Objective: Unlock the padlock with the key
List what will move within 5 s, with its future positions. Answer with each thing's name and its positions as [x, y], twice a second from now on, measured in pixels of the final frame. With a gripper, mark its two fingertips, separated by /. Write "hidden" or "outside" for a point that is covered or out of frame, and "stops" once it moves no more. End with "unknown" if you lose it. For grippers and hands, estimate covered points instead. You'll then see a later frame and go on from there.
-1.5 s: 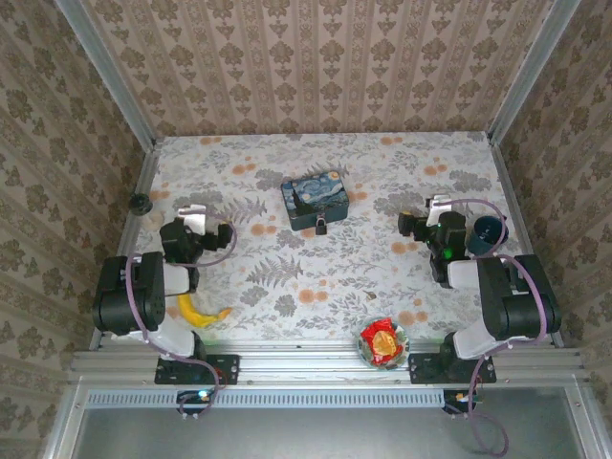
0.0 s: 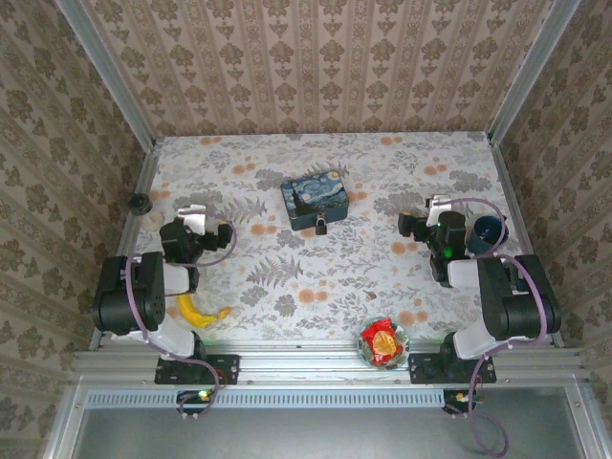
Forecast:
robot's left gripper: [195, 215]/[226, 220] [182, 211]/[215, 212] [202, 206]/[236, 208] [244, 221]/[277, 227] [244, 221]/[276, 225] [241, 222]/[274, 225] [240, 223]/[273, 226] stops
robot's right gripper: [407, 213]/[439, 212] [421, 203]/[455, 207] [406, 231]/[433, 236] [384, 278]/[402, 282] [368, 289]/[384, 294] [363, 297]/[378, 301] [362, 296]/[374, 298] [348, 280]/[356, 282] [348, 274]/[361, 276] stops

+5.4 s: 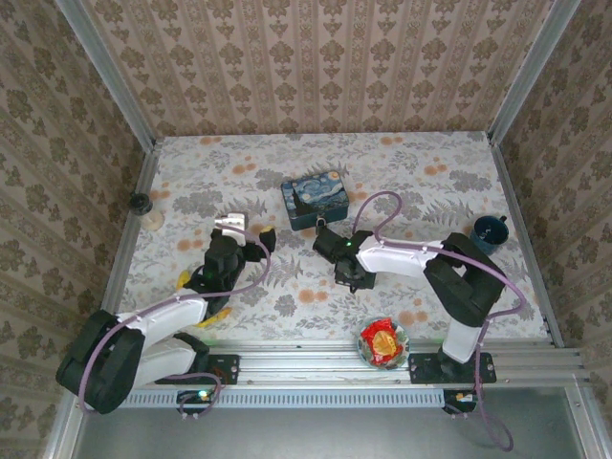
small metal key: hidden hidden hidden [333, 221] [330, 219] [330, 219] [328, 219] [319, 222] [315, 245] stops
robot's left gripper: [234, 224]/[268, 227] [226, 224]/[258, 221] [242, 216]/[270, 215] [291, 209]/[308, 216] [315, 215]/[322, 221] [323, 214]/[324, 215] [325, 216]/[325, 216] [315, 218]/[315, 218] [314, 243]/[314, 243] [314, 249]/[314, 250] [315, 249]/[315, 249]
robot's right gripper: [354, 279]/[359, 280] [361, 272]/[361, 272] [351, 242]/[351, 242] [338, 224]/[339, 224] [334, 221]/[335, 220] [334, 221]/[335, 221] [334, 222]/[335, 221] [342, 220]/[358, 216] [336, 244]/[343, 234] [324, 254]/[329, 244] [318, 250]/[321, 243]

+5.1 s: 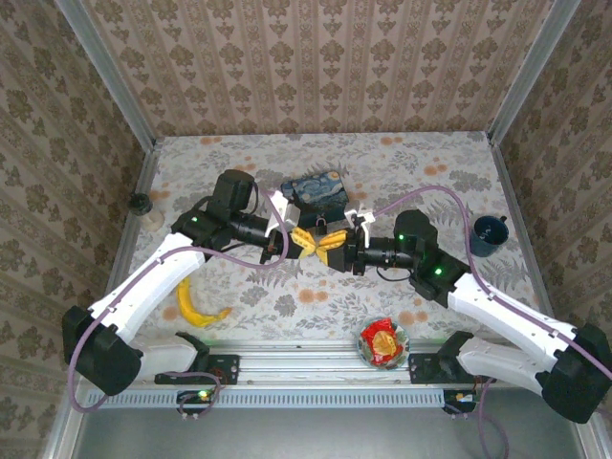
small metal key: [317, 249] [317, 249] [317, 249] [317, 249] [317, 249] [317, 246] [317, 244] [317, 241] [325, 240] [330, 240] hidden
robot's left gripper: [315, 249]/[315, 249] [316, 247]/[316, 247] [316, 247]/[316, 247] [316, 247]/[316, 247] [315, 245]/[315, 245] [315, 243]/[315, 243] [315, 241]/[315, 241] [309, 215]/[312, 239] [274, 182]/[296, 208] [241, 189]/[272, 197] [262, 222]/[294, 221]
robot's right gripper: [317, 251]/[320, 244] [315, 254]/[317, 247] [316, 252]/[318, 248] [318, 251]/[319, 247] [317, 250]/[319, 246] [317, 250]/[319, 246] [318, 248]/[318, 247] [321, 245]/[321, 245] [329, 244]/[330, 243] [335, 243]/[335, 243] [357, 241]/[357, 241]

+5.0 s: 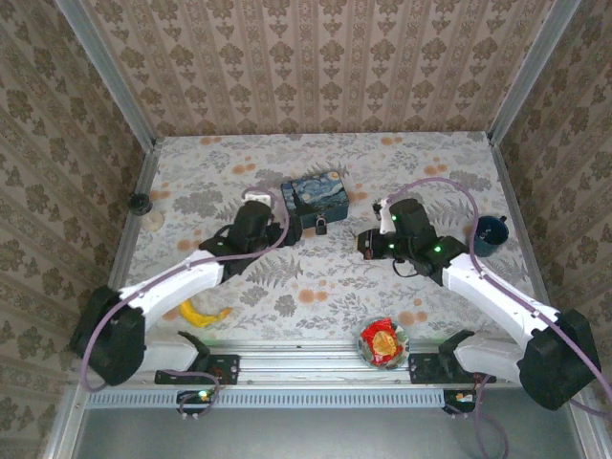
blue Starry Night tin box: [315, 200] [315, 200] [315, 200] [317, 196] [318, 195] [318, 191] [318, 189] [315, 191] [296, 206] [286, 214] [292, 213]
robot's left gripper: [262, 223]/[295, 222] [288, 223]/[316, 221] [302, 225]/[323, 225] [308, 220]/[328, 219] [308, 221]/[325, 220] [308, 220]/[325, 219] [311, 217]/[322, 217] [309, 220]/[316, 220] [291, 235]/[298, 233] [290, 246]/[297, 242] [307, 243]/[314, 239]
robot's right gripper: [357, 241]/[358, 241] [372, 245]/[373, 245] [379, 246]/[379, 246] [379, 246]/[380, 246] [379, 247]/[379, 247] [378, 246]/[378, 246] [376, 245]/[377, 245] [373, 244]/[374, 244] [357, 253]/[358, 253] [351, 257]/[351, 257] [340, 264]/[341, 264]

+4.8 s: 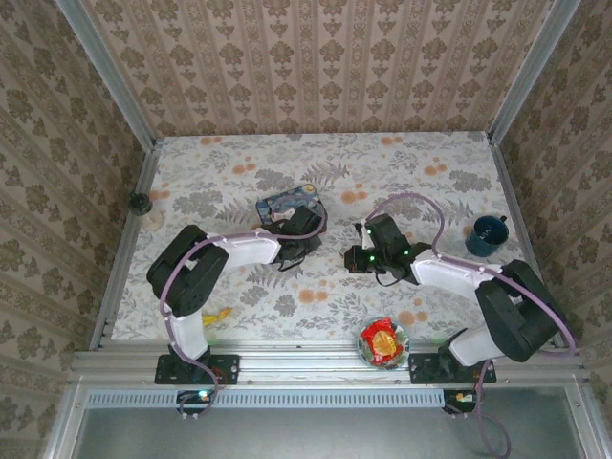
small metal key: [342, 255] [331, 253] [326, 251] [325, 251] [323, 250] [322, 249] [320, 247] stops
robot's left gripper: [305, 244]/[312, 240] [309, 243]/[315, 239] [313, 242]/[319, 238] [314, 242]/[319, 237] [314, 241]/[320, 237] [314, 241]/[320, 237] [315, 240]/[321, 235] stops
robot's right gripper: [346, 261]/[346, 261] [332, 261]/[332, 261] [329, 258]/[329, 258] [327, 257]/[328, 257] [326, 256]/[327, 256] [325, 254]/[326, 254] [324, 252]/[324, 252] [322, 251]/[322, 251] [324, 248]/[324, 248] stops

